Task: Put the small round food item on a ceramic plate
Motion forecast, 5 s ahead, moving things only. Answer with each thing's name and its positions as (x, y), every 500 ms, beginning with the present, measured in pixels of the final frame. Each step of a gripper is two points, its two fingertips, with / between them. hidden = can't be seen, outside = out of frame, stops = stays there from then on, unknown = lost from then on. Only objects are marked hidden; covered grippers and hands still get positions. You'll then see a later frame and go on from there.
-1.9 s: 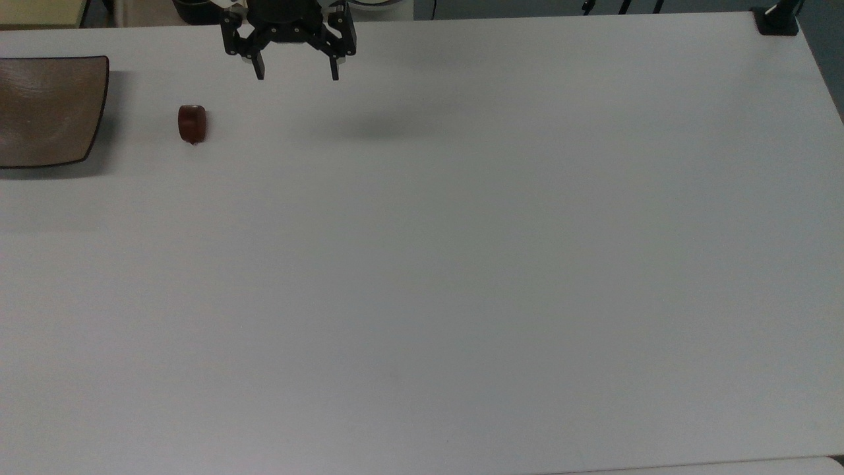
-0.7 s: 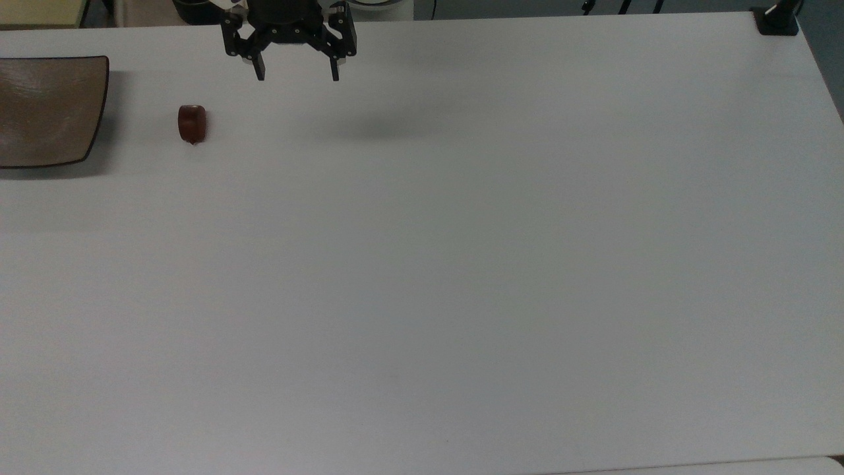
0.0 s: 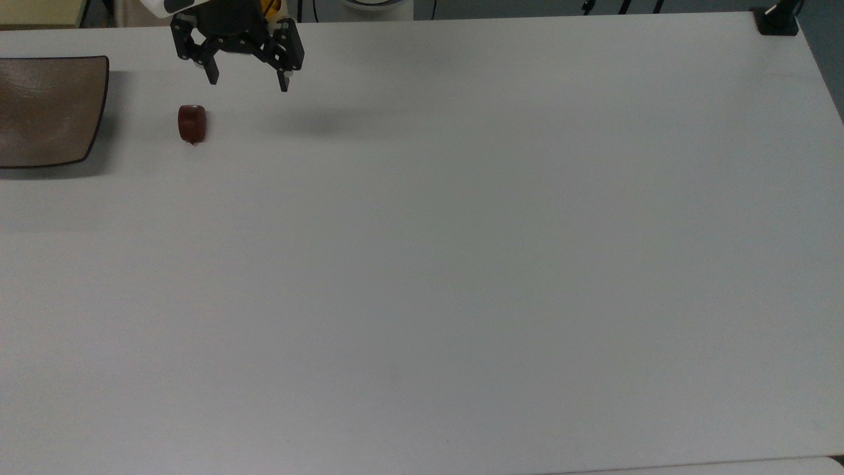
small reddish-brown round food item: (193, 124) (193, 124) (193, 124) (193, 124) (193, 124) (196, 124) (197, 124) (188, 121) (172, 118) (132, 105) (82, 96)
gripper: (220, 79)/(284, 85) (196, 91)/(258, 100) (179, 107)/(238, 118) (186, 124)/(241, 133) (183, 132)/(236, 141) (183, 132)/(225, 139) (194, 134)/(205, 136) (195, 134)/(202, 135) (175, 128)/(181, 129) (133, 117)/(139, 118) (69, 87)/(76, 88)

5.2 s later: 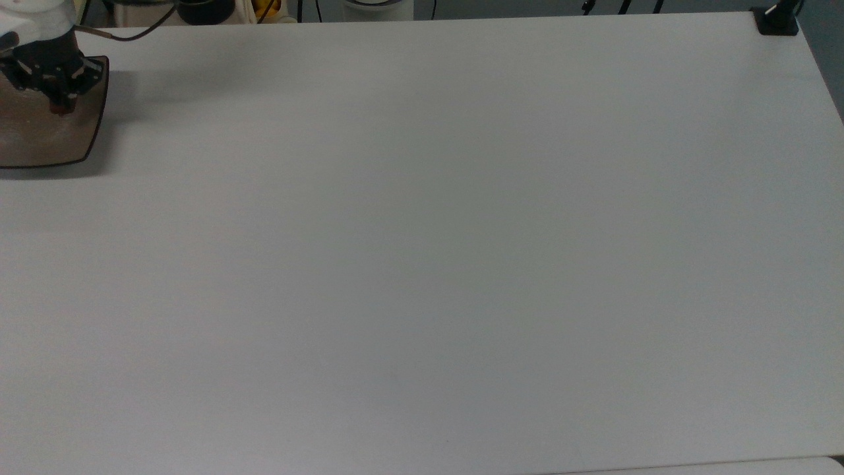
small reddish-brown round food item: (62, 96) (35, 103) (25, 111) (24, 123) stops
gripper: (59, 103)/(66, 104) (29, 106)/(36, 107) (21, 117)/(30, 118) outside/(52, 122) outside/(51, 100) (53, 42)/(119, 51) (149, 63)/(213, 72) (214, 57)/(281, 61) (265, 56)/(334, 53) (266, 48)/(336, 45) (267, 48)/(337, 45)

